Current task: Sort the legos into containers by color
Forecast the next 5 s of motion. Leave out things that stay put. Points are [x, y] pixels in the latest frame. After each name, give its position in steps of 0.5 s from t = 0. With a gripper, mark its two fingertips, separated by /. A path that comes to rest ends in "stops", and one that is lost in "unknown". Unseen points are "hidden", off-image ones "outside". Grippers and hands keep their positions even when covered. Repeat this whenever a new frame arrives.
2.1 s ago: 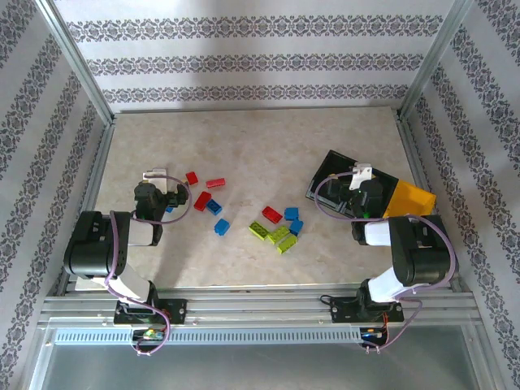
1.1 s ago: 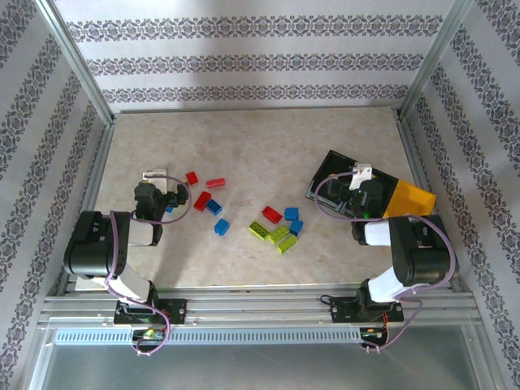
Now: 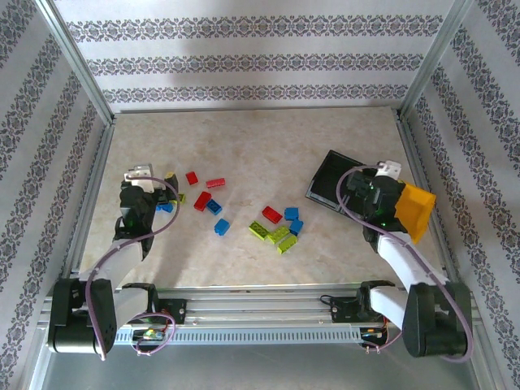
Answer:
black and orange three-compartment bin: [370, 196] [370, 196] [370, 196] [362, 190] [324, 171] [295, 164] [288, 164] stops
robot's left gripper: [139, 176]/[169, 174] [138, 178]/[168, 175] [138, 178]/[168, 174] [139, 179]/[168, 175] [139, 179]/[168, 175] [140, 179]/[169, 176] [140, 179]/[169, 175] [142, 175]/[170, 170] [139, 191]/[165, 179] [140, 208]/[158, 198] [146, 208]/[162, 199]
robot's right gripper: [361, 169]/[390, 179] [394, 192]/[414, 208] [384, 199]/[397, 209] [374, 196]/[380, 200] [339, 174]/[345, 176] [304, 165]/[310, 166] [299, 164]/[309, 166] [301, 157]/[317, 159] [308, 172]/[337, 177] [318, 176]/[346, 184] [321, 174]/[348, 184]

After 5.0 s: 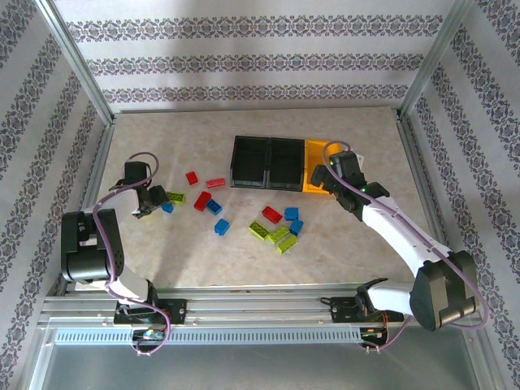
small blue brick: hidden hidden [152, 202] hidden hidden hidden [254, 171] stops
robot's left gripper: [146, 208]/[162, 199] [145, 206]/[160, 197] [146, 201]/[155, 195] [153, 194]/[161, 189] [222, 158]/[231, 157] [246, 159]/[255, 160] [244, 162]/[258, 163] [236, 155]/[255, 156] [177, 180]/[198, 176] [152, 203]/[172, 194] [158, 214]/[176, 206]
robot's right gripper: [321, 174]/[348, 184] [321, 174]/[348, 185] [321, 174]/[349, 184] [323, 176]/[351, 186] [326, 179]/[355, 190] [333, 182]/[362, 193] [334, 181]/[362, 193] [336, 180]/[365, 193] [341, 185]/[369, 198] stops

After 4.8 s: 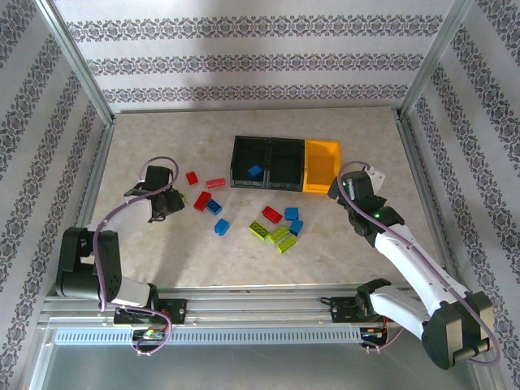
small blue brick: hidden hidden hidden hidden hidden [164, 210] hidden hidden hidden hidden [243, 174]
robot's left gripper: [157, 211]/[176, 203] [158, 215]/[175, 208] [158, 215]/[172, 208] [158, 214]/[167, 210] [159, 209]/[167, 205] [156, 210]/[168, 204] [161, 209]/[167, 206] [173, 189]/[178, 187] [233, 163]/[239, 163] [243, 163]/[252, 164] [239, 165]/[253, 166]
robot's right gripper: [341, 184]/[369, 198] [341, 184]/[368, 197] [336, 186]/[365, 195] [336, 186]/[366, 194] [335, 187]/[364, 195] [334, 187]/[363, 195] [334, 187]/[363, 194] [334, 186]/[363, 195] [331, 191]/[359, 200] [317, 213]/[345, 223] [303, 230]/[330, 238]

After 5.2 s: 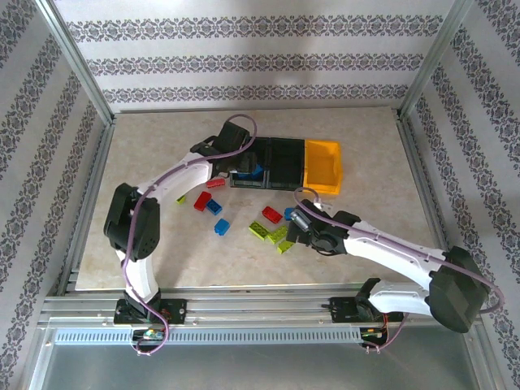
lime green brick: [287, 244] [287, 244] [287, 244] [287, 244] [287, 247] [287, 247] hidden [298, 247] [306, 241] [322, 188] [322, 168]
robot's left gripper: [232, 162]/[250, 164] [210, 169]/[239, 169] [202, 171]/[231, 170] [201, 171]/[231, 170] [201, 172]/[231, 170] [201, 172]/[230, 170] [201, 172]/[230, 170] [200, 172]/[229, 170] [197, 175]/[226, 172] [189, 177]/[217, 172] [185, 178]/[214, 172]
robot's right gripper: [295, 233]/[323, 240] [286, 237]/[311, 243] [283, 240]/[303, 245] [284, 243]/[302, 246] [277, 240]/[299, 247] [277, 249]/[296, 254] [286, 250]/[301, 253] [294, 244]/[306, 247] [302, 239]/[308, 240] [318, 187]/[325, 188] [318, 167]/[325, 167]

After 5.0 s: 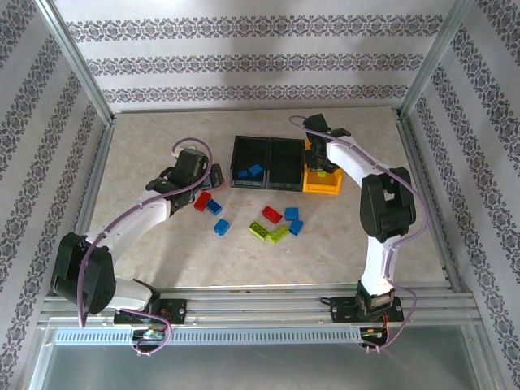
robot's left gripper: [185, 178]/[214, 172] [184, 181]/[212, 174] [184, 184]/[212, 177] [191, 209]/[216, 201] [195, 212]/[219, 203] [196, 210]/[217, 202] [193, 218]/[208, 213] [195, 218]/[203, 216] [199, 211]/[208, 209] [221, 174]/[229, 173] [243, 159]/[251, 159]
robot's right gripper: [318, 167]/[325, 167] [314, 170]/[325, 169] [316, 162]/[332, 162] [317, 173]/[340, 175] [318, 173]/[347, 180] [314, 174]/[343, 181] [312, 175]/[341, 181] [312, 174]/[341, 180] [310, 179]/[339, 185] [304, 190]/[333, 198] [296, 213]/[325, 222]

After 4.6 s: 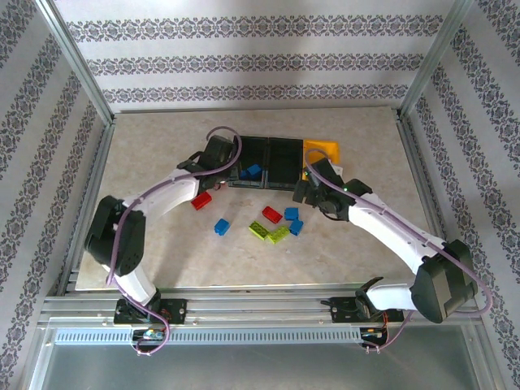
lime green brick: [278, 235] [278, 235] [278, 235] [278, 235] [279, 236] [279, 237] [290, 245] [291, 244] [292, 238] [307, 209] [322, 180]
robot's left gripper: [227, 170]/[235, 169] [243, 157]/[251, 157] [239, 155]/[249, 156] [236, 155]/[250, 156] [223, 150]/[247, 150] [212, 153]/[241, 152] [209, 155]/[238, 153] [202, 156]/[231, 151] [197, 158]/[225, 153] [187, 163]/[215, 156] [184, 171]/[211, 162]
robot's right gripper: [302, 193]/[331, 201] [294, 215]/[322, 225] [283, 223]/[311, 234] [277, 224]/[305, 234] [276, 227]/[303, 236] [275, 229]/[302, 238] [285, 239]/[303, 244] [286, 241]/[296, 243] [284, 238]/[293, 239] [302, 208]/[311, 210] [320, 175]/[329, 177]

